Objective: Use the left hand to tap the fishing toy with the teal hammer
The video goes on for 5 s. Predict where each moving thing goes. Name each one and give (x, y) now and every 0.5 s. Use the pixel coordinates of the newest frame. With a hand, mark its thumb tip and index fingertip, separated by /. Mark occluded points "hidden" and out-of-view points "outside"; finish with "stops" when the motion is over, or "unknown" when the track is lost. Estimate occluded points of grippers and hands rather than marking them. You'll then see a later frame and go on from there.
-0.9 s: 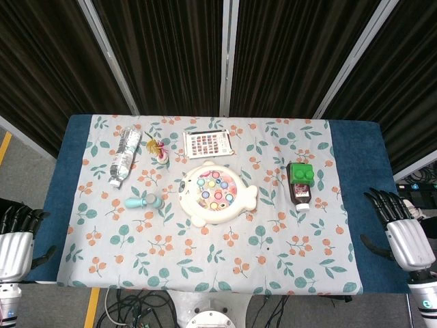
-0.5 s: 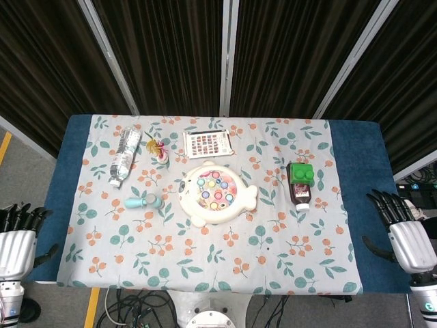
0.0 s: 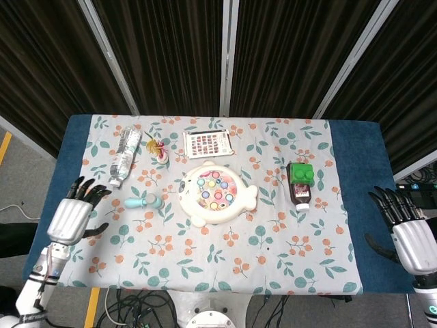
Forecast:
teal toy hammer: (145, 202) (145, 202) (145, 202) (145, 202) (145, 201) (146, 201) (148, 199) (158, 192) (186, 182) (193, 188) (196, 189)
left robot hand: (108, 223)/(111, 192) (136, 216)/(141, 189) (142, 213)/(146, 192) (144, 208)/(145, 194) (146, 207)/(145, 195) (148, 205)/(146, 195) (150, 203)/(147, 194) (158, 195)/(158, 187) (184, 187)/(186, 178) (191, 191)/(193, 183) (196, 192)/(197, 185)
right robot hand: (365, 234)/(369, 192) (368, 231)/(372, 190) (366, 230)/(371, 189) (365, 231)/(370, 189) (365, 231)/(369, 189) (366, 231)/(370, 189) (367, 231)/(371, 189) (369, 234)/(374, 192) (371, 236)/(376, 194) (373, 236)/(378, 194) (377, 237)/(383, 195)

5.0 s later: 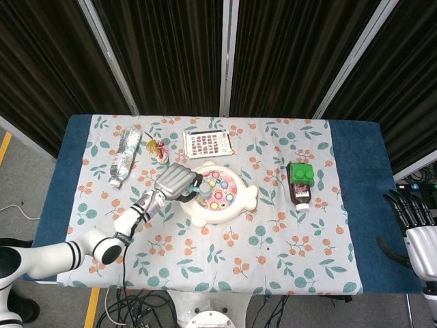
teal toy hammer: (196, 189) (192, 176) (192, 177) (190, 178) (173, 181) (147, 198) (145, 202) stops
left robot hand: (196, 192)/(197, 185) (191, 180)/(193, 172) (192, 181)/(193, 172) (190, 182)/(191, 172) (174, 185)/(175, 175) (151, 203)/(151, 193) (147, 206)/(148, 196) (146, 206)/(149, 196) (145, 211)/(151, 194) (128, 208)/(133, 181) (69, 203)/(66, 171)
right robot hand: (377, 237)/(383, 195) (377, 236)/(383, 193) (378, 236)/(384, 194) (377, 237)/(383, 194) (375, 237)/(381, 195) (372, 237)/(377, 195) (372, 238)/(376, 195) (371, 237)/(376, 195) (371, 237)/(376, 195) (370, 236)/(375, 194) (366, 234)/(368, 191)

